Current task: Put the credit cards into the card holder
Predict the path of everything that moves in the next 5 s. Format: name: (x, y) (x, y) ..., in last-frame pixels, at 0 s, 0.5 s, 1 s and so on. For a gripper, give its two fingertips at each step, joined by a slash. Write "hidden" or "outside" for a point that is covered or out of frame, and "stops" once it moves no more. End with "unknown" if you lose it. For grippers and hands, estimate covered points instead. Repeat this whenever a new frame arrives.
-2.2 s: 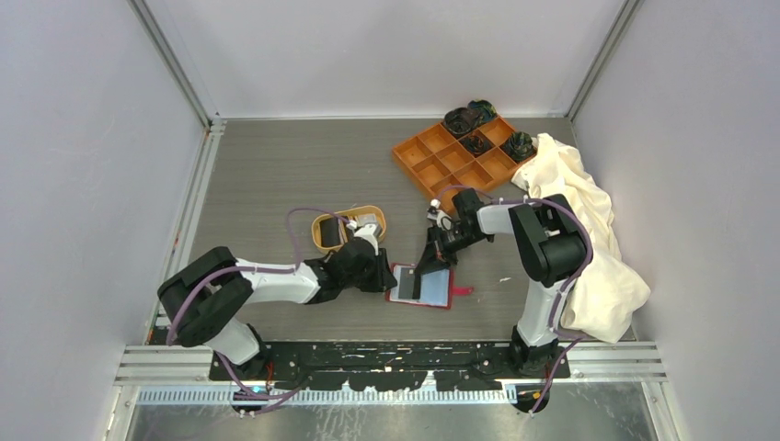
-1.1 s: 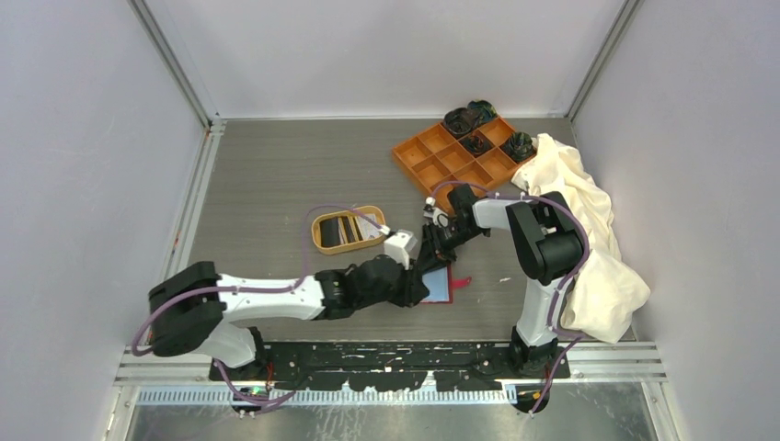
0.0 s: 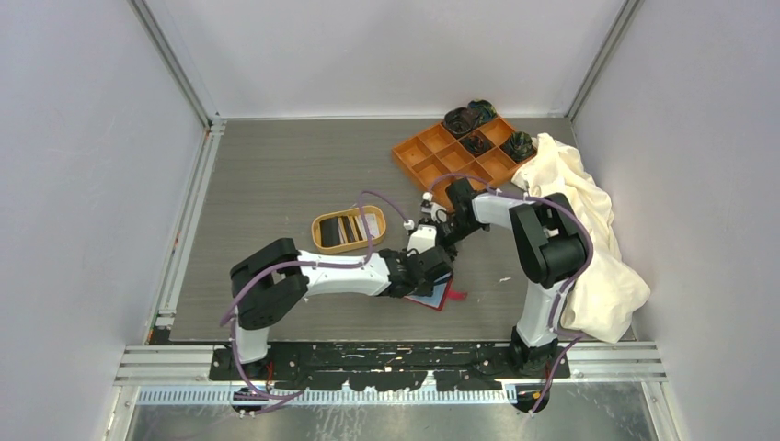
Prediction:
red card holder: (422, 285) (420, 282) (418, 282) (418, 281) (421, 281) (428, 281) (435, 279) (442, 279) stops
robot's left gripper: (416, 283)/(428, 284) (399, 278)/(415, 286) (369, 275)/(391, 282) (374, 283)/(394, 286) (390, 279)/(403, 280) (410, 282)/(419, 282) (426, 285)/(434, 285) (435, 288)/(445, 289) (436, 291)/(445, 292) (421, 279)/(433, 281) (425, 276)/(438, 278)
robot's right gripper: (414, 267)/(423, 270) (429, 249)/(437, 246) (450, 293)/(447, 281) (452, 298)/(449, 292) (453, 298)/(450, 293) (453, 298)/(451, 293) (454, 294)/(451, 284) (453, 275)/(455, 269) (449, 266)/(450, 264) (455, 269)/(457, 267) (456, 269)/(457, 267)

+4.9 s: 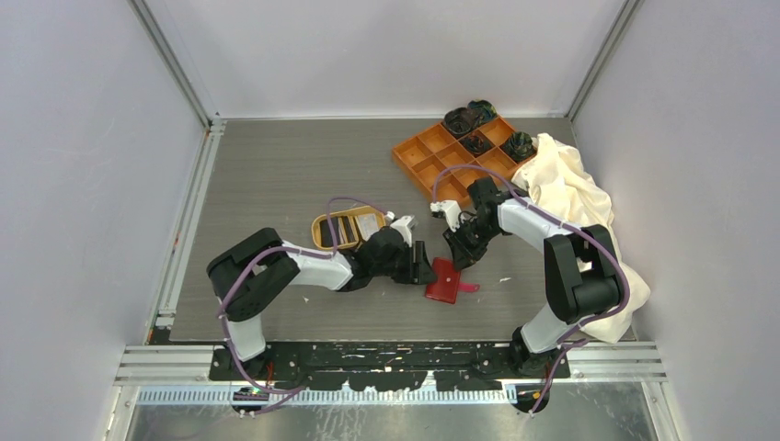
red card holder: (444, 280) (447, 281) (421, 280) (403, 286) (405, 284) stops
robot's left gripper: (423, 277)/(437, 278) (435, 278)/(438, 278) (408, 279)/(409, 279) (388, 291)/(389, 291) (393, 290)/(394, 289) (393, 290)/(394, 289) (394, 290)/(395, 289) (383, 295)/(398, 283) (365, 284)/(391, 294) (376, 274)/(391, 289) (385, 272)/(396, 283)
robot's right gripper: (456, 269)/(457, 267) (455, 269)/(456, 267) (447, 264)/(453, 256) (435, 257)/(448, 243) (433, 264)/(441, 262) (432, 266)/(436, 265) (431, 265)/(433, 265) (433, 266)/(433, 266) (433, 265)/(433, 265) (428, 271)/(428, 270) (427, 269)/(427, 269)

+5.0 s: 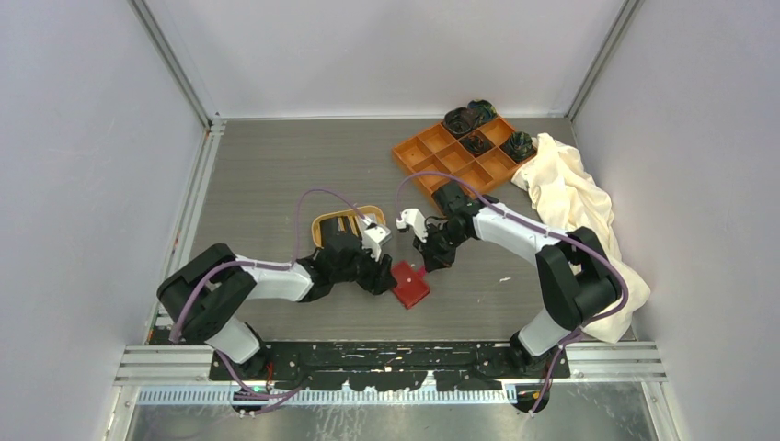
red card holder: (408, 284) (419, 284) (424, 287) (424, 287) (425, 287) (425, 288) (425, 289) (425, 291) stops
robot's left gripper: (386, 273)/(397, 282) (400, 280)/(400, 280) (405, 285)/(406, 285) (405, 286)/(405, 286) (406, 287)/(407, 287) stops
robot's right gripper: (427, 269)/(427, 269) (427, 269)/(427, 269) (428, 276)/(428, 275) (429, 279)/(429, 279) (428, 280)/(428, 280) (429, 280)/(429, 280) (430, 283)/(430, 282) (430, 285)/(430, 285) stops

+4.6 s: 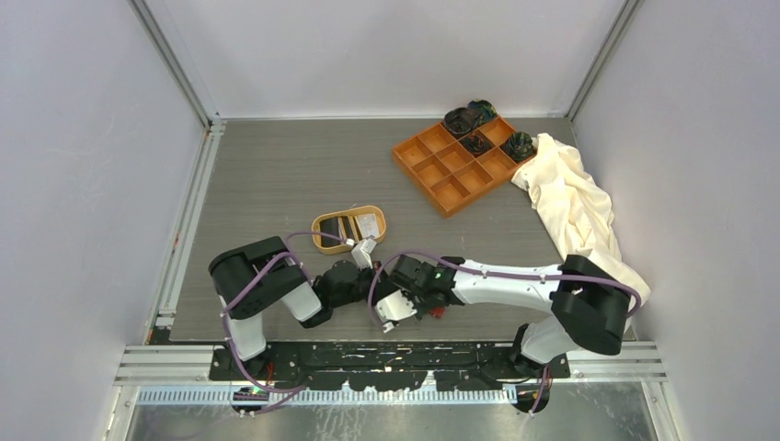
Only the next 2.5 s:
red card holder: (425, 296) (428, 297) (428, 292) (425, 281) stops
robot's left gripper: (408, 291)/(409, 291) (408, 291)/(409, 291) (409, 292)/(409, 292) (397, 267)/(410, 267) (348, 236)/(376, 248) unknown
robot's right gripper: (431, 291)/(431, 290) (432, 290)/(432, 290) (442, 290)/(438, 253) (470, 214)/(503, 197) (470, 185)/(507, 179) unknown

